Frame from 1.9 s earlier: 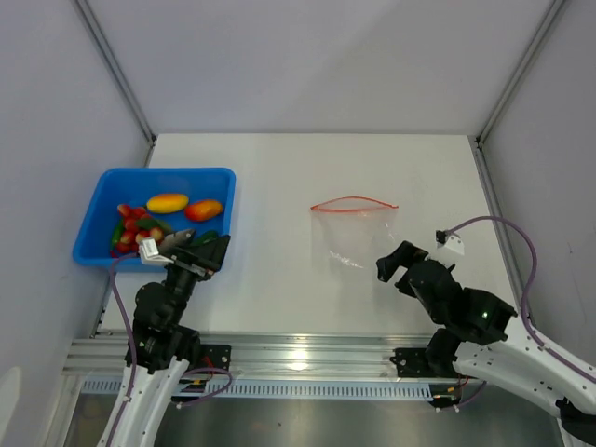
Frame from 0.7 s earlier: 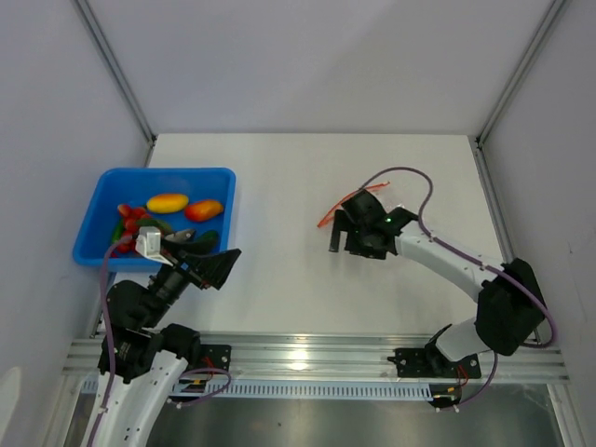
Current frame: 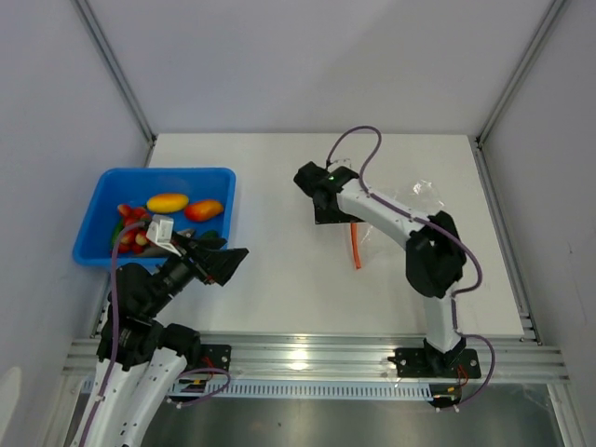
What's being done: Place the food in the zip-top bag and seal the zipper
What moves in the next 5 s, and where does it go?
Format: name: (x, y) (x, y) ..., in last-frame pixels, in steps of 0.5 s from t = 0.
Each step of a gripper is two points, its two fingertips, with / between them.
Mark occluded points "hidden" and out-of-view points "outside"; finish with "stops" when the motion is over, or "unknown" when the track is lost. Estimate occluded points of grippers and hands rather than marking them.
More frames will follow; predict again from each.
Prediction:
clear zip-top bag with orange zipper: (399, 223) (399, 223) (399, 223) (389, 225) (379, 227) (368, 222) (364, 224) stops
robot's left gripper: (226, 239)/(246, 247) (220, 240)/(241, 247) (219, 241)/(241, 248) (218, 243)/(240, 250) (219, 237)/(244, 239) (175, 208)/(204, 189) (153, 225)/(174, 201) (165, 236)/(179, 217) (181, 242)/(192, 222) (180, 244)/(190, 223) (178, 251)/(186, 232)
robot's right gripper: (333, 220)/(364, 218) (352, 223)/(377, 215) (359, 226)/(376, 219) (366, 221)/(366, 221) (362, 214)/(362, 214) (345, 210)/(345, 210) (343, 218)/(343, 218) (343, 223)/(343, 223) stops

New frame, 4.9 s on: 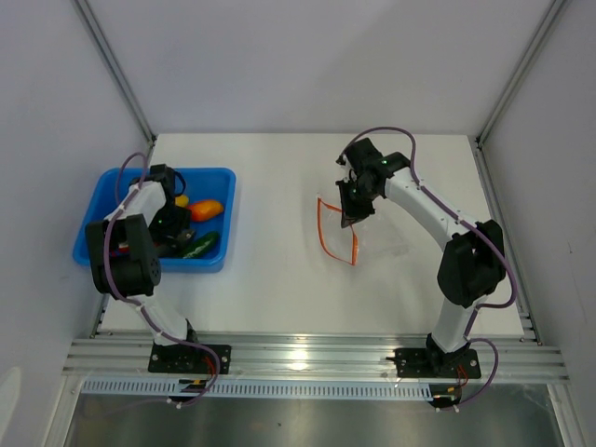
clear zip-top bag with orange zipper: (362, 228) (363, 228) (363, 228) (360, 227) (352, 226) (338, 220) (325, 212) (323, 213) (322, 213) (323, 213) (326, 217)
gray toy fish: (168, 245) (166, 244) (168, 233) (199, 214) (258, 202) (291, 206) (304, 212) (308, 208) (312, 205) (311, 204) (316, 218)
robot's left gripper: (178, 250)/(186, 231) (180, 246)/(182, 242) (173, 230)/(176, 224) (206, 216)/(209, 210) (264, 214)/(266, 211) (300, 221)/(300, 220) (303, 230)/(303, 227) (306, 230)/(307, 226) (311, 221)/(313, 217) (313, 221)/(315, 218) (305, 225)/(324, 211)
robot's right gripper: (343, 226)/(343, 226) (345, 224)/(345, 224) (345, 224)/(345, 224) (343, 218)/(343, 218) (339, 217)/(339, 217) (324, 209)/(324, 209) (324, 196)/(324, 196) (321, 200)/(321, 200) stops

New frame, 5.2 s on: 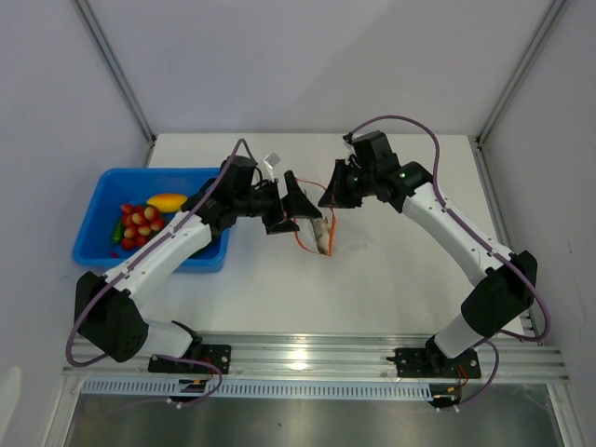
clear zip-top bag with orange zipper: (328, 220) (329, 219) (331, 221) (330, 219) (329, 220) (341, 229) (344, 231) (342, 233) (344, 240) (348, 241) (351, 242)
gray toy fish: (319, 226) (318, 226) (320, 227) (319, 231) (323, 242) (348, 243) (349, 245) (346, 247) (348, 252) (351, 253) (354, 254)
robot's left gripper: (300, 227)/(321, 215) (279, 227)/(302, 219) (290, 238)/(311, 231) (314, 222)/(314, 222) (324, 214)/(324, 214) (318, 240)/(318, 240) (296, 218)/(322, 220) (190, 217)/(220, 199) (164, 237)/(180, 214) (159, 231)/(170, 212) (155, 228)/(168, 207)
robot's right gripper: (320, 203)/(320, 203) (323, 205)/(323, 205) (323, 206)/(323, 206) (326, 207)/(326, 207) (348, 196)/(348, 196) (349, 212)/(349, 212) (347, 209)/(347, 209) (346, 216)/(346, 216) (347, 227)/(347, 227) (351, 232)/(351, 232) (356, 233)/(356, 233)

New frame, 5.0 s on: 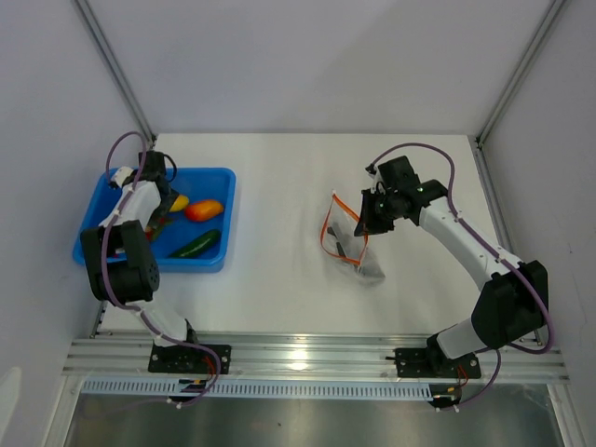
red fruit bunch with green leaves: (143, 226) (142, 226) (144, 227) (165, 226) (197, 226) (216, 237) (284, 228) (330, 217) (348, 222) (349, 230) (339, 242)
robot's left gripper: (154, 225)/(166, 206) (154, 224)/(161, 214) (154, 225)/(161, 217) (167, 219)/(174, 211) (182, 226)/(190, 216) (200, 238)/(207, 230) (259, 213)/(265, 209) (316, 189)/(321, 187) (339, 200)/(343, 197) (339, 211)/(343, 207) (322, 226)/(330, 222)
robot's right gripper: (356, 233)/(356, 233) (358, 233)/(358, 233) (359, 232)/(359, 232) (360, 233)/(360, 233) (360, 233)/(360, 233) (360, 230)/(360, 230) (357, 228)/(357, 228) (354, 229)/(354, 229) (348, 230)/(348, 230) (346, 227)/(346, 227) (347, 223)/(347, 223)

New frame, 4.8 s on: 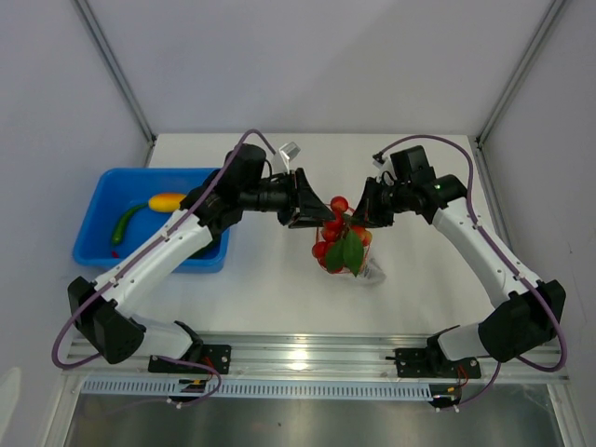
clear zip-top bag with orange zipper: (348, 247) (339, 245) (335, 247) (335, 250) (334, 253) (334, 254) (334, 254) (334, 255) (339, 254) (348, 250) (356, 247)
gray toy fish: (356, 261) (347, 263) (345, 266) (347, 270) (348, 274) (348, 276) (348, 276) (348, 277) (352, 275) (361, 273) (368, 271)
red fruit bunch with green leaves: (342, 238) (333, 247) (331, 252) (333, 255) (335, 259) (335, 260) (335, 260) (335, 261) (339, 259) (347, 256) (354, 254)
robot's left gripper: (329, 222)/(335, 218) (316, 236)/(325, 233) (316, 234)/(325, 231) (319, 207)/(319, 207) (300, 236)/(313, 234) (297, 255)/(312, 254) (295, 256)/(310, 255) (287, 251)/(304, 251) (308, 263)/(308, 263) (338, 231)/(338, 231) (327, 243)/(331, 242)
robot's right gripper: (347, 225)/(347, 225) (345, 221)/(345, 221) (342, 222)/(342, 222) (338, 227)/(338, 227) (338, 228)/(338, 228) (338, 228)/(338, 228) (339, 228)/(339, 228) (339, 230)/(339, 230) (342, 229)/(342, 229) (358, 219)/(358, 219) (359, 221)/(359, 221)

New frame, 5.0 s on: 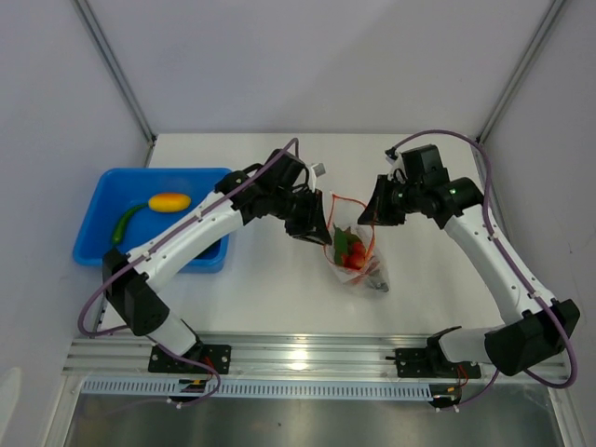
clear zip-top bag with orange zipper: (356, 247) (343, 251) (341, 251) (340, 251) (341, 251) (342, 250) (344, 247) (347, 246) (349, 247) (350, 249) (349, 252)
red fruit bunch with green leaves: (354, 255) (343, 258) (340, 258) (338, 259) (338, 259) (339, 257) (343, 253) (347, 249) (348, 250) (349, 252) (349, 255)
green cucumber: (198, 245) (198, 245) (198, 245) (198, 245) (198, 248) (197, 247) (198, 234) (210, 216) (257, 207) (333, 234) (333, 246)
robot's left gripper: (327, 243)/(331, 242) (240, 202)/(272, 197) (172, 234)/(198, 212) (195, 249)/(205, 220) (208, 257)/(205, 230) (209, 257)/(204, 239) (205, 246)/(203, 235) (203, 224)/(206, 210) (258, 213)/(268, 204) (330, 246)/(339, 242) (327, 260)/(337, 255)
robot's right gripper: (359, 221)/(359, 221) (353, 225)/(353, 225) (346, 232)/(346, 232) (345, 227)/(345, 227) (350, 226)/(350, 226) (355, 223)/(355, 223) (358, 219)/(358, 219) (360, 217)/(360, 217) (359, 219)/(359, 219) (354, 220)/(354, 220) (352, 223)/(352, 223)

